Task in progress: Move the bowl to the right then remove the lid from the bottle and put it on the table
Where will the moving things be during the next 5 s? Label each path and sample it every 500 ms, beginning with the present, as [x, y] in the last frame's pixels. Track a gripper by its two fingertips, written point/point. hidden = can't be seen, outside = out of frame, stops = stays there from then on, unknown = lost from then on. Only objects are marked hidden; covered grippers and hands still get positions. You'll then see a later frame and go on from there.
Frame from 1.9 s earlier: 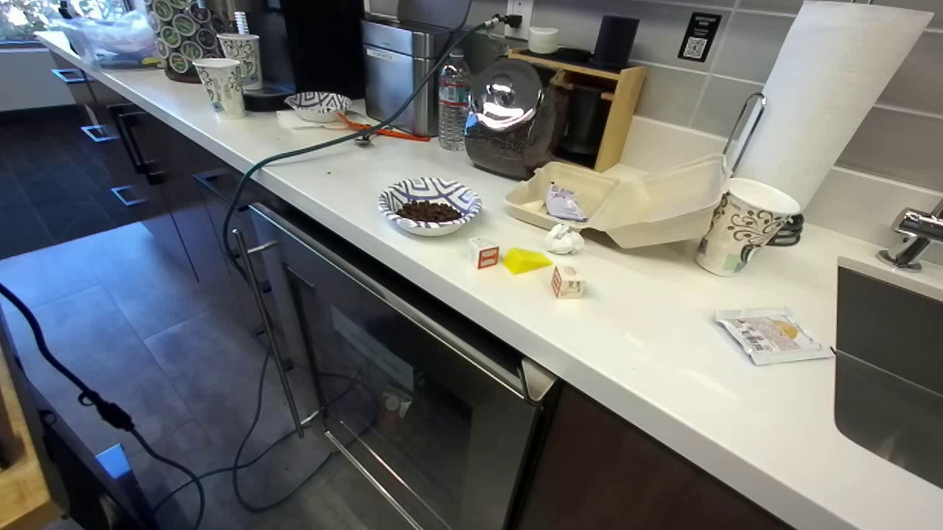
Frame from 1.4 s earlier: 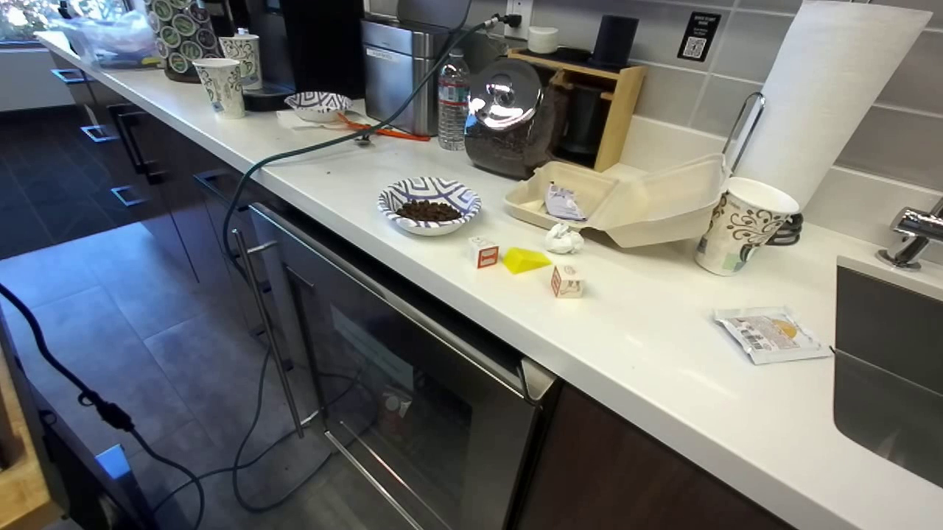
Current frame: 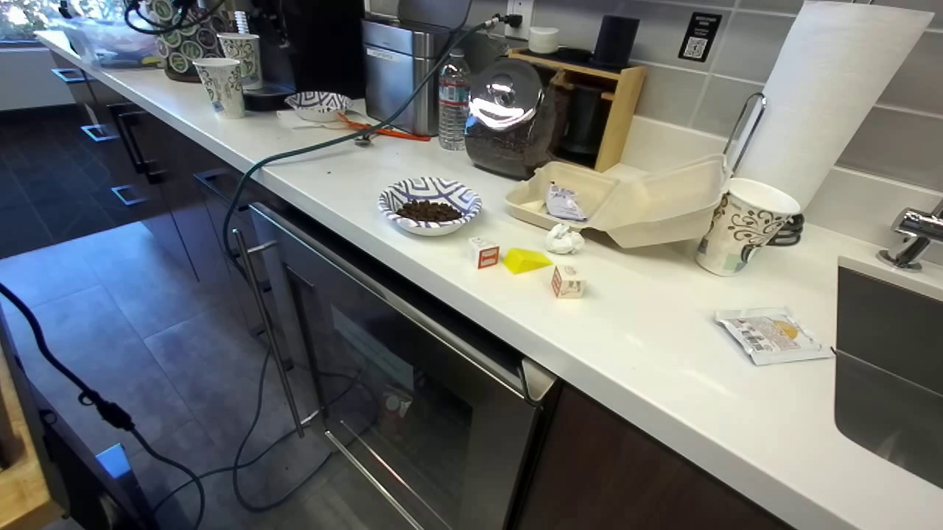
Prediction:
patterned paper bowl with white pieces: [318, 106] [318, 106] [318, 106] [318, 106] [318, 106] [318, 106] [318, 106] [318, 106] [318, 106] [317, 105] [307, 87]
black robot gripper: outside outside [247, 50]/[238, 32] [269, 111]/[263, 87] [282, 112]/[275, 87] [295, 113]/[286, 88] [309, 116]/[300, 91] [323, 126]/[319, 100] [327, 119]/[324, 97] [326, 115]/[324, 104] [317, 93]/[316, 87]

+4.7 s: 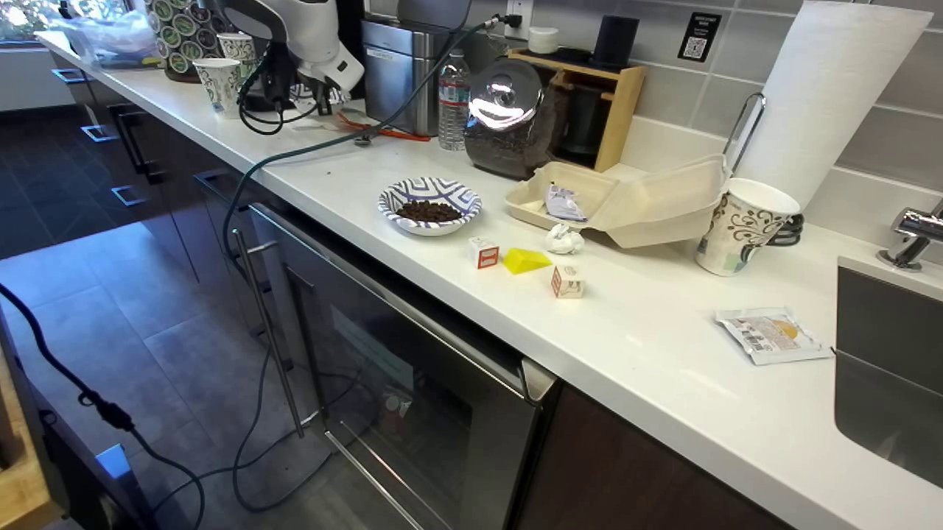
patterned paper bowl with white pieces: [317, 105] [304, 81] [308, 100] [328, 107] [341, 85] [354, 107] [362, 147] [365, 158] stops
black robot gripper: [326, 113]/[324, 106] [313, 87]/[311, 81] [295, 112]/[295, 106] [305, 120]/[306, 113] [320, 100]/[322, 92] [334, 125]/[335, 118] [341, 163]/[346, 153] [341, 157]/[351, 125] [319, 120]/[324, 72] [313, 70]/[321, 26] [325, 65]/[329, 24]

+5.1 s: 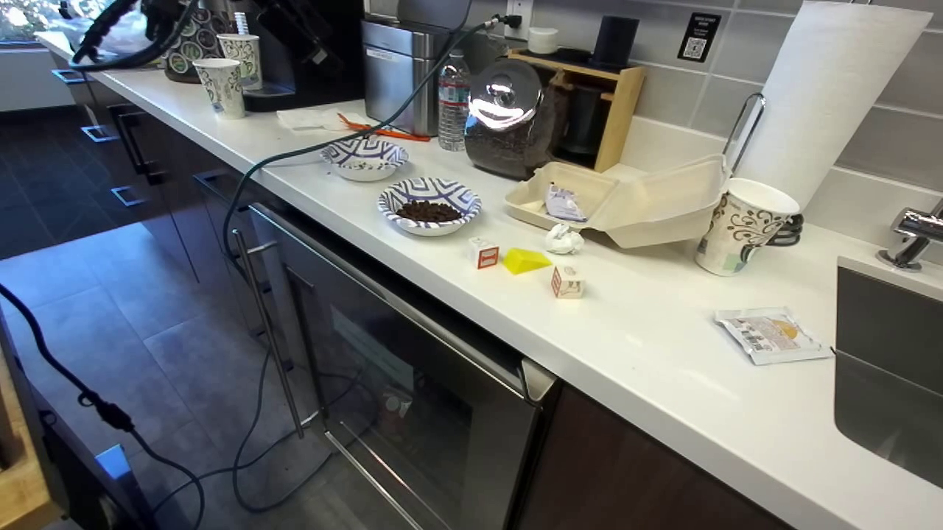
round silver jar lid: [505, 94] [505, 94] [505, 94] [505, 94] [505, 94] [505, 94] [505, 94] [506, 94] [510, 89] [511, 78] [443, 71]
black robot gripper: [327, 65]/[330, 24] [362, 44]/[356, 14] [441, 81]/[435, 54] [482, 72]/[493, 50] [483, 86]/[504, 63] [486, 99]/[513, 75] [494, 106]/[517, 83] [499, 104]/[513, 90] [504, 97]/[513, 90] [508, 87]/[517, 81] [439, 81]/[448, 75]

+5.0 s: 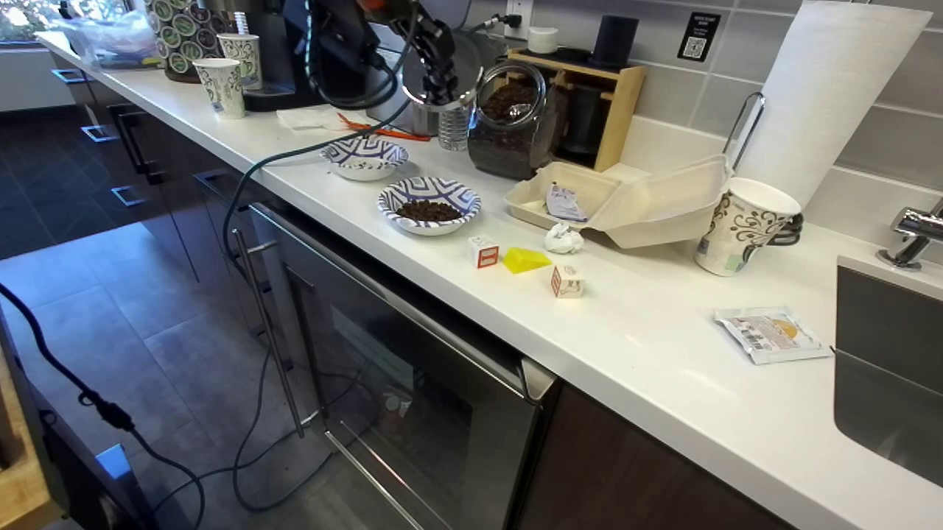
round silver jar lid: [443, 71] [351, 42] [342, 80] [336, 66] [323, 63] [324, 72] [325, 81] [326, 89] [325, 90] [324, 91] [318, 114]
black robot gripper: [439, 81]/[448, 75] [347, 46]/[357, 42] [335, 80]/[347, 77] [329, 65]/[341, 62] [317, 63]/[329, 60] [318, 72]/[329, 69] [319, 81]/[330, 78] [320, 89]/[331, 86] [319, 90]/[331, 87] [318, 91]/[330, 88] [312, 113]/[324, 110]

